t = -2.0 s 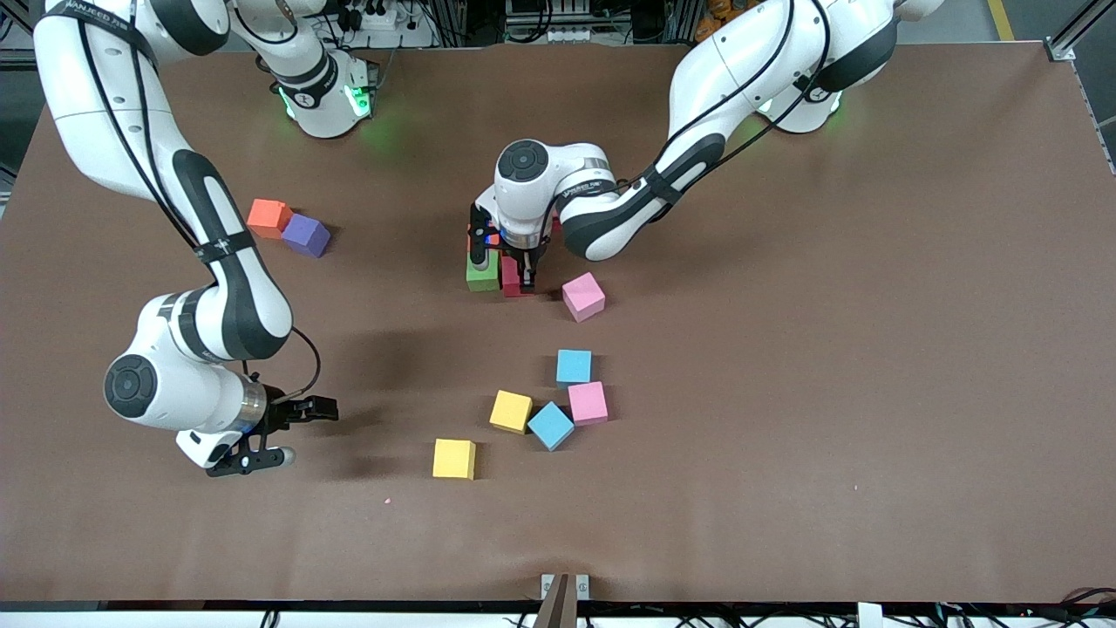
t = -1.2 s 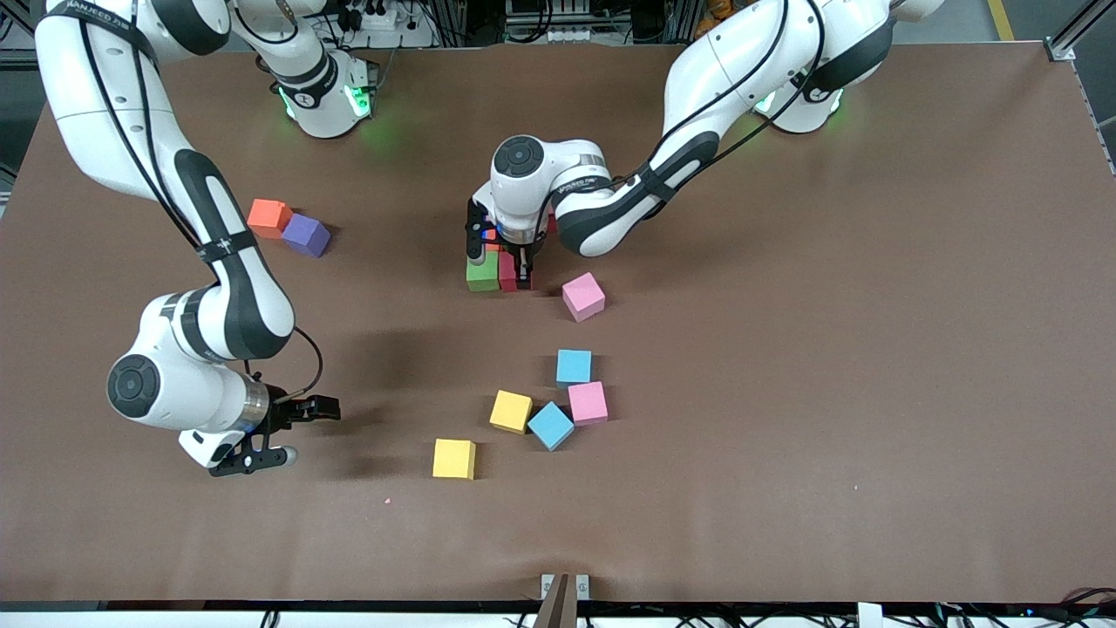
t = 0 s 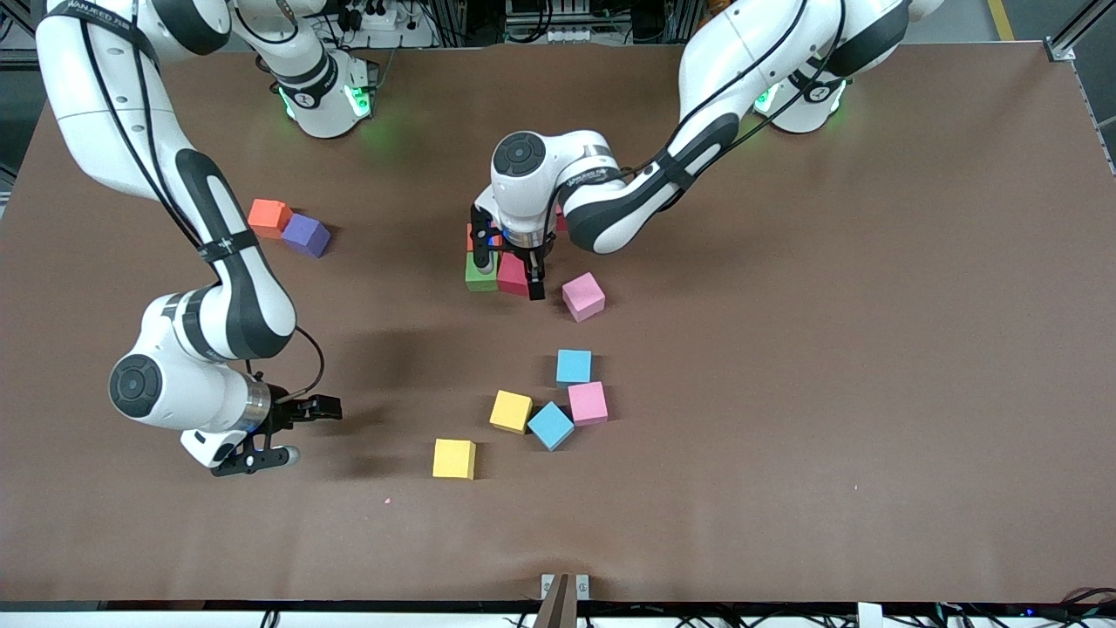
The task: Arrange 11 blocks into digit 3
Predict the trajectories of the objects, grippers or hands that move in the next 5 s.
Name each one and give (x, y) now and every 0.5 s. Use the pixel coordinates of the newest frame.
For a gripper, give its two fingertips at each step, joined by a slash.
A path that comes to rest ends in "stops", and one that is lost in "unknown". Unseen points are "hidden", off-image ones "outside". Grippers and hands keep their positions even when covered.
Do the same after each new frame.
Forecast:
yellow cube: (453, 459) (453, 459) (453, 459) (453, 459) (453, 459) (453, 459) (453, 459) (453, 459) (453, 459) (449, 457) (440, 426)
robot's left gripper: (531, 254)/(536, 294) (555, 256)/(564, 298) (578, 254)/(589, 297) (605, 262)/(617, 307) (611, 268)/(624, 313) (613, 269)/(626, 314) stops
robot's right gripper: (292, 424)/(337, 415) (296, 422)/(341, 413) (296, 422)/(342, 412) (302, 421)/(347, 412) (365, 409)/(411, 408) (388, 432)/(436, 431) (421, 450)/(468, 447) (423, 462)/(471, 457) (425, 466)/(471, 461) (433, 465)/(463, 463) (424, 429)/(452, 428)

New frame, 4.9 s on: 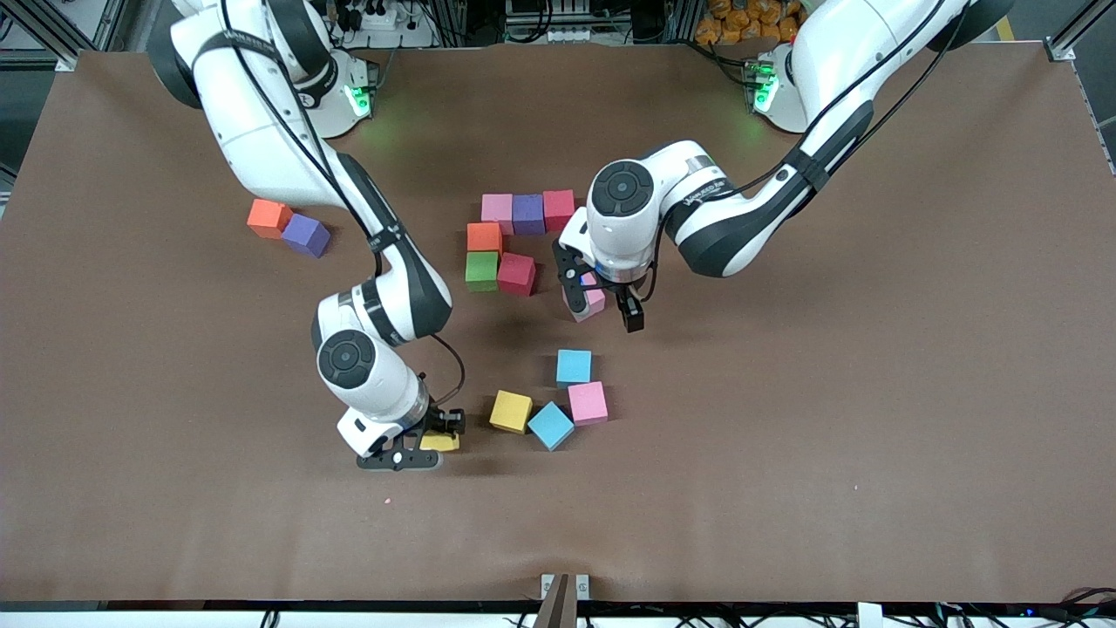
yellow cube: (439, 433) (441, 379) (448, 345) (464, 325) (473, 313) stops
robot's right gripper: (424, 434)/(453, 433) (424, 383)/(451, 381) (431, 351)/(457, 349) (448, 328)/(473, 327) (459, 315)/(484, 316) (461, 312)/(486, 312) (471, 307)/(496, 306) (469, 310)/(493, 305) (465, 312)/(490, 309) (465, 311)/(490, 309) (457, 309)/(493, 307)

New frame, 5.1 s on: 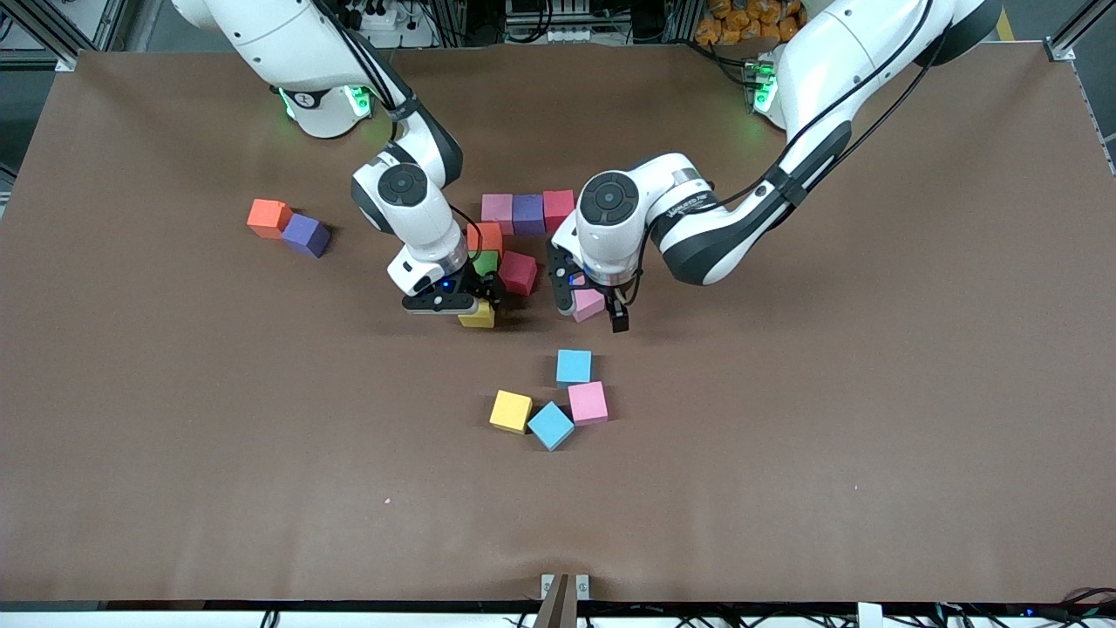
robot's left gripper: (607, 278)/(617, 322) (608, 279)/(618, 323) (607, 278)/(617, 323) (605, 283)/(616, 328) (611, 289)/(623, 333) (619, 296)/(633, 340) (602, 284)/(619, 327) (578, 278)/(598, 318) (570, 271)/(589, 311) (575, 277)/(593, 315) (579, 285)/(590, 309)
robot's right gripper: (451, 308)/(493, 307) (435, 310)/(481, 311) (419, 323)/(467, 325) (409, 365)/(459, 371) (401, 387)/(449, 394) stops

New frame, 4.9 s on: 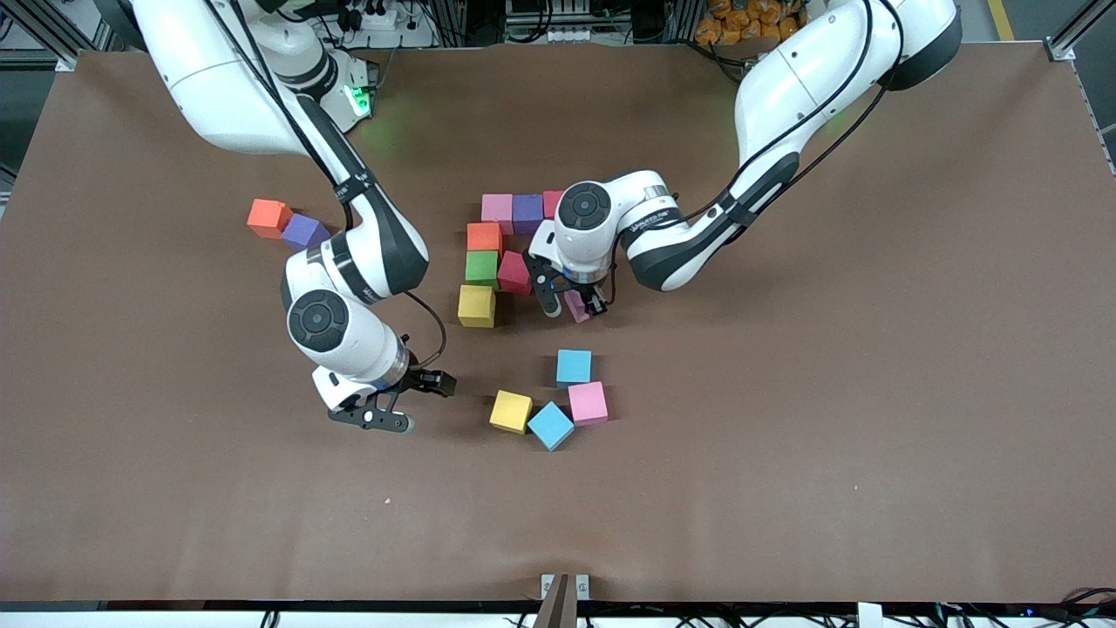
pink cube: (584, 298) (584, 298) (575, 291) (567, 282) (560, 273) (556, 274) (553, 274) (551, 272) stops
robot's left gripper: (579, 285)/(590, 310) (581, 286)/(588, 309) (575, 277)/(576, 301) (568, 267)/(569, 292) (560, 258)/(561, 282) (556, 260)/(557, 283) (553, 261)/(554, 285) (551, 259)/(552, 282) stops
robot's right gripper: (397, 384)/(444, 392) (389, 384)/(437, 390) (373, 383)/(421, 387) stops

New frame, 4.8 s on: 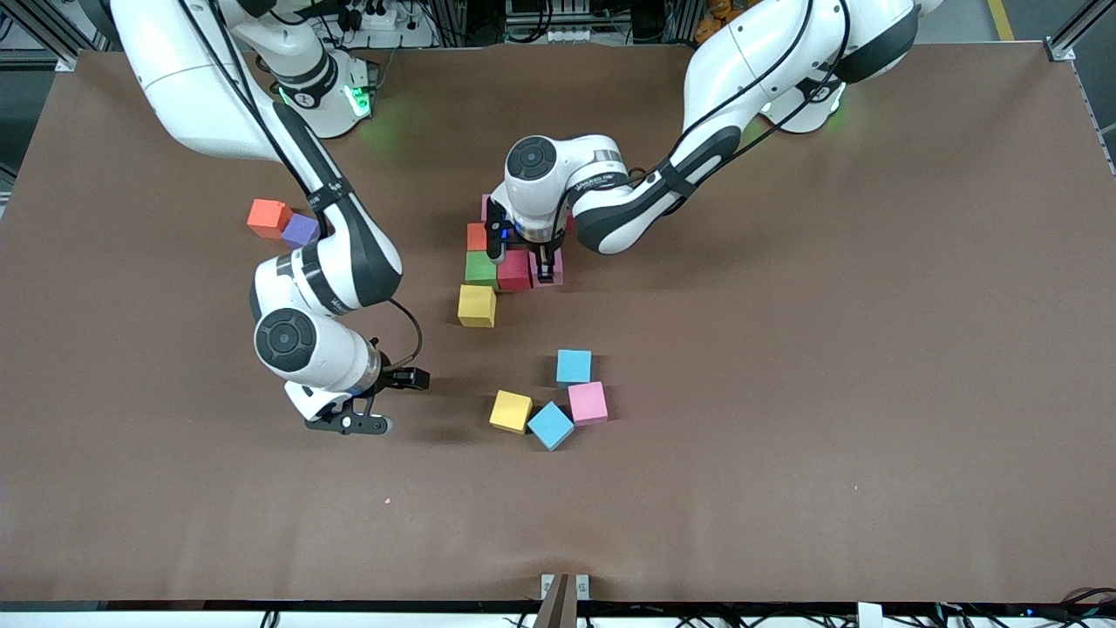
robot's left gripper: (546, 253)/(547, 277) (545, 255)/(546, 278) (545, 256)/(545, 279) (544, 255)/(545, 283) (544, 250)/(545, 290) (553, 242)/(556, 284) (597, 252)/(608, 298) (632, 266)/(649, 313) (655, 278)/(676, 325) stops
robot's right gripper: (370, 382)/(418, 385) (370, 382)/(418, 385) (370, 382)/(418, 385) (370, 381)/(418, 385) (373, 381)/(421, 384) (375, 380)/(423, 384) (421, 381)/(467, 387) (466, 398)/(513, 398) (475, 410)/(523, 410) (478, 418)/(526, 422) (484, 412)/(530, 421)

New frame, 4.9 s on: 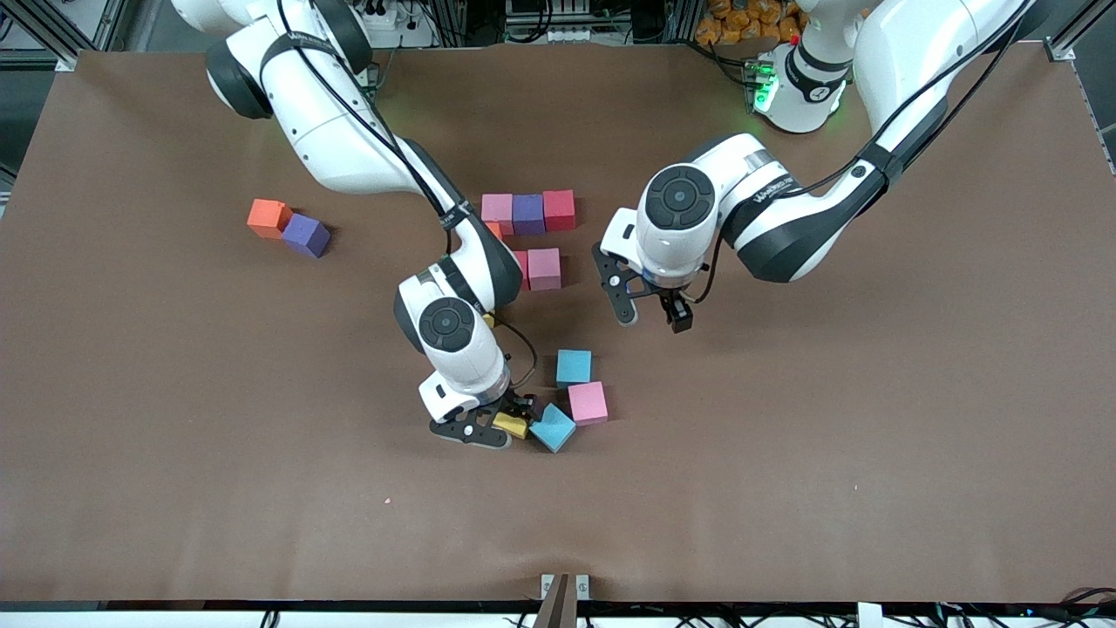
yellow cube: (511, 417) (511, 413) (498, 414) (482, 392) (463, 364) (468, 346) (471, 336) stops
robot's right gripper: (483, 412)/(529, 421) (485, 408)/(530, 419) (485, 415)/(512, 423) (472, 397)/(501, 403) (450, 367)/(478, 369) (460, 345)/(486, 345) (460, 340)/(486, 342) (461, 337)/(487, 338) (453, 331)/(496, 332) (431, 340)/(478, 344) (377, 346)/(427, 343)

